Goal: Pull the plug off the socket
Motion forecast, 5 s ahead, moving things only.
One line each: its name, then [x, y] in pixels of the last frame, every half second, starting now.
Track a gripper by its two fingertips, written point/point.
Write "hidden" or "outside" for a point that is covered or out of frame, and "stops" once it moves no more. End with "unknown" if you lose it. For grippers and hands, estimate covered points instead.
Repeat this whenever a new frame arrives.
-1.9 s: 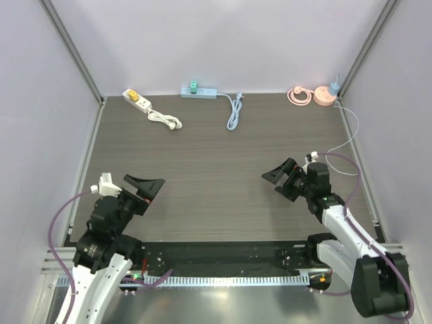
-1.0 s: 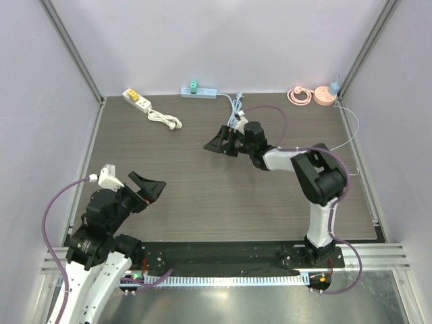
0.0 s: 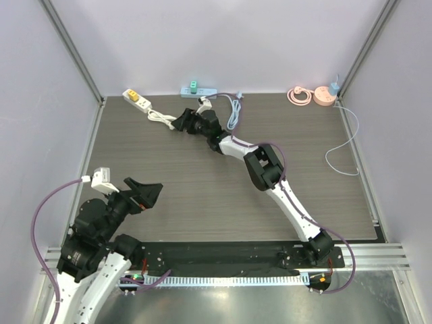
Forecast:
white power strip: [138, 101] [138, 101] [140, 111] [150, 150] [146, 179] [146, 180] [146, 180] [146, 180] [146, 180] [146, 180] [149, 175]
yellow plug: [133, 95] [133, 95] [136, 106] [145, 144] [140, 175] [140, 176] [140, 176] [140, 176] [140, 176] [140, 176] [143, 173]
robot's left gripper: [144, 188]/[161, 183] [131, 185]/[151, 179] [129, 187]/[150, 178] [130, 183]/[154, 174] [132, 174]/[158, 167] [118, 182]/[140, 169] [128, 180]/[144, 164] [131, 181]/[142, 169] [132, 179]/[143, 168] [135, 179]/[144, 171] [142, 176]/[145, 173]
robot's right gripper: [171, 124]/[182, 125] [173, 124]/[178, 125] [180, 137]/[181, 137] [201, 173]/[201, 173] [199, 199]/[203, 198] [191, 186]/[201, 181] [195, 191]/[204, 185] stops

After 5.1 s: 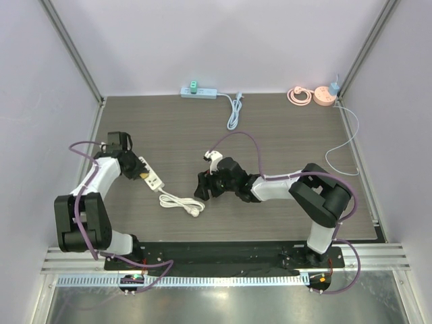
white power strip: [150, 174] [169, 173] [191, 180] [197, 185] [199, 187] [198, 186] stops
yellow plug: [143, 173] [162, 171] [183, 178] [190, 180] [193, 182] [192, 181] [192, 177] [192, 170] [197, 174] [217, 194] [244, 215]
robot's left gripper: [144, 174]/[145, 173] [162, 174]/[166, 171] [182, 180]/[186, 179] [190, 184]/[194, 183] [192, 186]/[196, 185] [192, 184]/[196, 184] [189, 183]/[193, 182] [191, 175]/[195, 175] [191, 172]/[195, 172] [219, 198]/[223, 199] [242, 217]/[246, 217]
robot's right gripper: [195, 194]/[206, 187] [194, 193]/[207, 184] [201, 183]/[211, 180] [200, 185]/[208, 185] [200, 185]/[205, 186] [200, 184]/[204, 185] [199, 181]/[203, 182] [201, 179]/[206, 181] [204, 173]/[219, 173] [242, 160]/[261, 163] [245, 160]/[263, 164]

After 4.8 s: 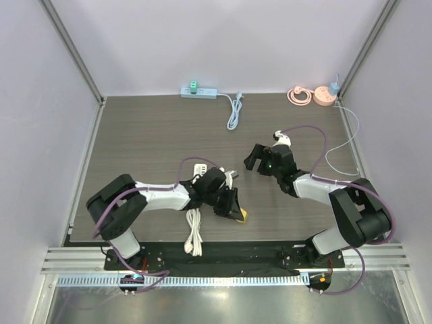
white power strip: [199, 184] [199, 184] [199, 184] [199, 184] [199, 184] [199, 182] [189, 162] [163, 142] [156, 137] [153, 134] [153, 134]
yellow plug: [241, 215] [250, 215] stops
robot's left gripper: [239, 218]/[243, 218] [241, 215]/[251, 215] [217, 198]/[230, 199] [186, 214]/[200, 214] [189, 220]/[201, 220] [189, 219]/[198, 218] [176, 195]/[182, 193] [153, 170]/[157, 169] [136, 163]/[154, 159] [163, 145]/[181, 138] [160, 140]/[178, 134]
robot's right gripper: [246, 161]/[264, 165] [245, 159]/[263, 163] [244, 159]/[262, 163] [233, 166]/[252, 167] [235, 172]/[254, 173] [237, 171]/[256, 171] [238, 170]/[257, 171] [237, 170]/[257, 170] [237, 172]/[256, 172] [236, 167]/[255, 167] [223, 119]/[243, 121]

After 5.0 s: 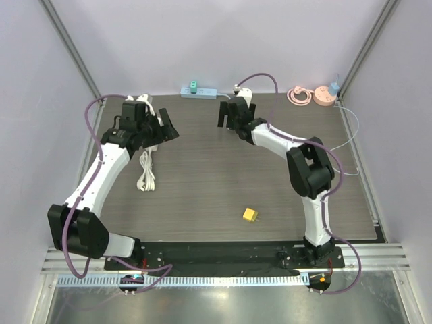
light blue power strip: [198, 93] [198, 93] [198, 93] [203, 110] [195, 142] [187, 156] stops
teal green plug: [194, 87] [194, 87] [194, 87] [200, 102] [193, 131] hidden hidden [184, 148] [184, 148] hidden hidden
robot's left gripper: [160, 140]/[178, 134] [162, 140]/[179, 134] [163, 141]/[179, 135] [166, 144]/[182, 138] [172, 156]/[187, 150] [172, 158]/[188, 154] [173, 155]/[189, 151] [175, 153]/[191, 150] [176, 151]/[188, 149] [187, 153]/[189, 152] [196, 158]/[210, 158]
robot's right gripper: [223, 119]/[243, 121] [228, 115]/[241, 116] [235, 117]/[236, 117] [225, 150]/[227, 150] [210, 195]/[211, 195] [184, 222]/[201, 213] [211, 191]/[231, 186] [213, 183]/[232, 177] [212, 188]/[232, 183] [214, 186]/[234, 183] [230, 180]/[252, 179]

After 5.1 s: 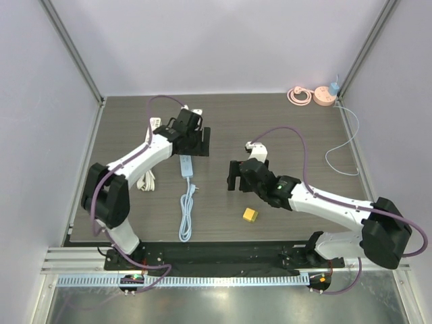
light blue power strip: [186, 159] [186, 159] [186, 159] [186, 159] [190, 160] [197, 162] [207, 165] stops
robot's left gripper: [191, 152]/[208, 153] [170, 154]/[177, 150] [156, 151]/[159, 145] [160, 149]/[163, 144] [161, 150]/[163, 146] [174, 157]/[177, 153] [199, 163]/[199, 163] [204, 165]/[204, 165] stops
robot's right gripper: [229, 179]/[250, 178] [199, 144]/[220, 143] [178, 143]/[198, 140] [178, 150]/[195, 147] [181, 150]/[191, 147] [186, 150]/[196, 148] [203, 156]/[214, 155] stops

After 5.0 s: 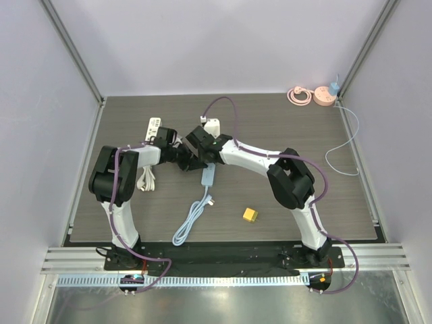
robot's left gripper: [206, 167]/[206, 167] [207, 168]/[207, 168] [208, 168]/[208, 168] [208, 169]/[208, 169] [209, 170]/[209, 170] [210, 171]/[210, 171] [209, 171]/[209, 171] [207, 170]/[207, 170] [200, 162]/[202, 161] [196, 163]/[202, 158] [197, 165]/[205, 160]
robot's right gripper: [205, 157]/[216, 156] [206, 158]/[216, 158] [207, 159]/[217, 159] [207, 159]/[217, 160] [208, 162]/[219, 161] [209, 162]/[220, 162] [193, 147]/[205, 147] [220, 143]/[232, 143] [258, 181]/[270, 182] [263, 199]/[270, 205] [257, 196]/[263, 203]

